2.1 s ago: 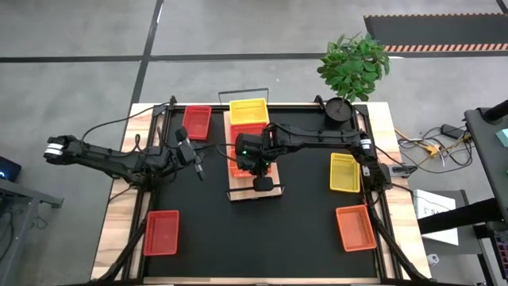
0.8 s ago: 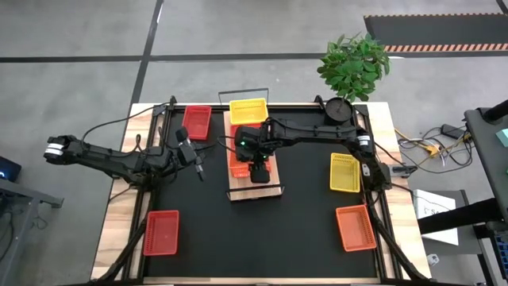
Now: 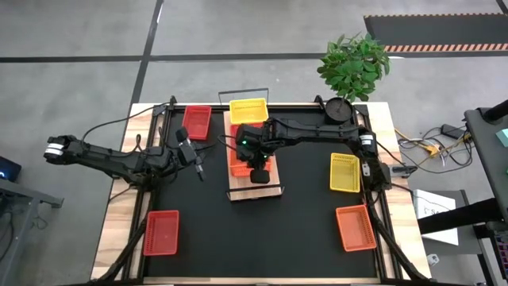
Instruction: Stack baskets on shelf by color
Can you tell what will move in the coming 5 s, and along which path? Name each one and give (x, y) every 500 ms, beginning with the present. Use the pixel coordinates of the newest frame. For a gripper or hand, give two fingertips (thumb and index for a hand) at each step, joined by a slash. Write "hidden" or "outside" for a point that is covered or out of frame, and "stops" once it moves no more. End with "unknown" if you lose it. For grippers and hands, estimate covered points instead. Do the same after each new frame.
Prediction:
left gripper: (213, 151)/(214, 144) (213, 151)/(214, 144) (213, 151)/(214, 144) (213, 151)/(214, 144) (213, 151)/(214, 144) (213, 151)/(214, 144) (213, 151)/(214, 144) (213, 150)/(215, 143) (212, 148)/(213, 141) (209, 146)/(208, 138) (207, 143)/(204, 135)
right gripper: (255, 173)/(255, 170) (255, 172)/(255, 169) (255, 172)/(255, 169) (254, 174)/(254, 169) (253, 178)/(253, 167) (254, 176)/(254, 164) (260, 172)/(260, 161) (266, 164)/(267, 158) (272, 159)/(273, 157) (277, 159)/(278, 157) (282, 160)/(283, 157)

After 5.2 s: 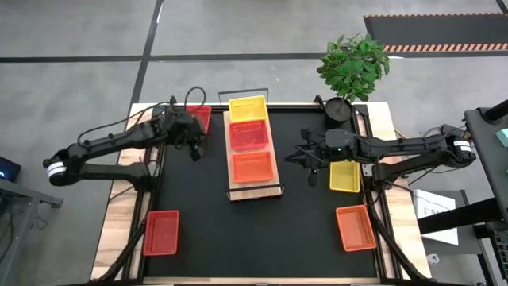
red plastic basket: (196, 122) (196, 122) (196, 122) (196, 122) (196, 122) (197, 122) (197, 118) (198, 113) (212, 117) (225, 120) (237, 123)
left gripper: (206, 142)/(202, 133) (206, 142)/(201, 133) (205, 142)/(200, 133) (204, 142)/(199, 133) (200, 140)/(198, 134) (196, 138)/(196, 135) (192, 134)/(192, 132) (191, 130)/(192, 128) (205, 133)/(205, 131) (219, 136)/(219, 134) (230, 139)/(230, 137)
right gripper: (284, 160)/(285, 157) (285, 158)/(286, 156) (285, 156)/(286, 154) (286, 154)/(287, 152) (286, 154)/(287, 152) (286, 154)/(287, 152) (286, 154)/(287, 151) (287, 152)/(288, 149) (293, 144)/(294, 142) (298, 137)/(300, 135) (301, 133)/(303, 131)

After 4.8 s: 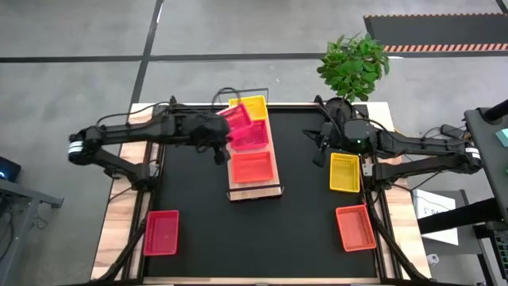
red plastic basket: (233, 122) (242, 124) (252, 126) (250, 127) (249, 128) (249, 128) (248, 128) (248, 128) (248, 129) (248, 132) (248, 133)
left gripper: (227, 138)/(227, 136) (234, 141)/(234, 138) (241, 143)/(241, 141) (241, 143)/(241, 141) (240, 144)/(240, 141) (240, 144)/(240, 141) (240, 144)/(240, 141) (240, 144)/(240, 141) (240, 144)/(240, 141) (243, 146)/(244, 140) (242, 145)/(242, 137)

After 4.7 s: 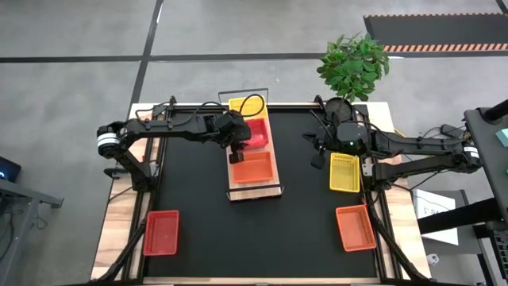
yellow plastic basket: (344, 172) (344, 172) (344, 172) (344, 172) (344, 172) (340, 171) (333, 169) (326, 167) (296, 148) (265, 128) (244, 112)
left gripper: (245, 146)/(246, 139) (240, 145)/(239, 136) (232, 142)/(232, 138) (225, 141)/(225, 133) (221, 135)/(218, 125) (219, 130)/(215, 121) (218, 129)/(215, 120) (217, 127)/(215, 118) (216, 124)/(213, 116) (215, 121)/(210, 113) (213, 119)/(207, 111)
right gripper: (302, 136)/(302, 133) (302, 137)/(302, 135) (297, 153)/(298, 150) (304, 169)/(302, 162) (322, 176)/(316, 169) (328, 177)/(323, 171) (326, 175)/(323, 171) (325, 173)/(323, 170) (300, 156)/(299, 153) (276, 138)/(275, 135) (259, 123)/(258, 120)

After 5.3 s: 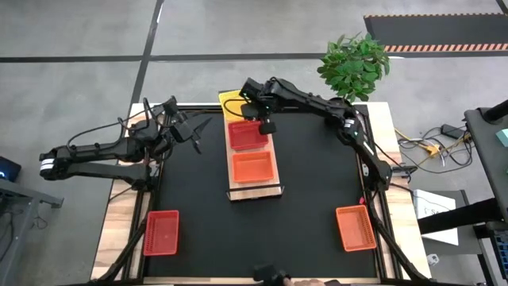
human hand: (287, 284)/(285, 279) (287, 283)/(289, 272) (286, 281)/(290, 269) (291, 284)/(294, 276) (288, 283)/(292, 272) (285, 282)/(289, 272) (286, 283)/(289, 274) (286, 284)/(288, 277) (285, 284)/(286, 276) (284, 283)/(285, 274) (283, 282)/(284, 271)

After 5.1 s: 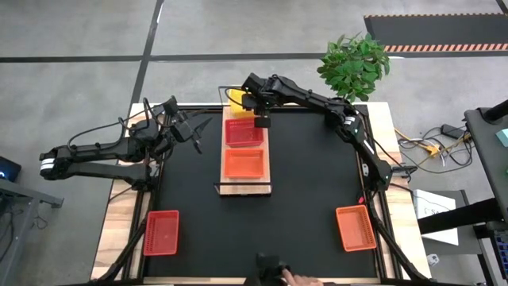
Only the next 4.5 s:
left gripper: (212, 118)/(205, 110) (212, 118)/(205, 110) (212, 118)/(205, 110) (212, 118)/(205, 110) (214, 118)/(208, 110) (218, 121)/(215, 112) stops
right gripper: (255, 113)/(254, 110) (254, 114)/(253, 109) (253, 115)/(252, 110) (254, 115)/(254, 110) (258, 113)/(257, 107) (264, 109)/(263, 102) (261, 107)/(260, 102) (257, 107)/(255, 102) (251, 107)/(249, 103) (245, 108)/(243, 104)
human hand: (283, 281)/(284, 270) (280, 280)/(280, 269) (279, 280)/(279, 268) (280, 282)/(283, 271) (287, 282)/(291, 272) (302, 276)/(301, 261) (300, 280)/(297, 265) (296, 281)/(291, 267) (289, 278)/(283, 265) (283, 276)/(274, 263)

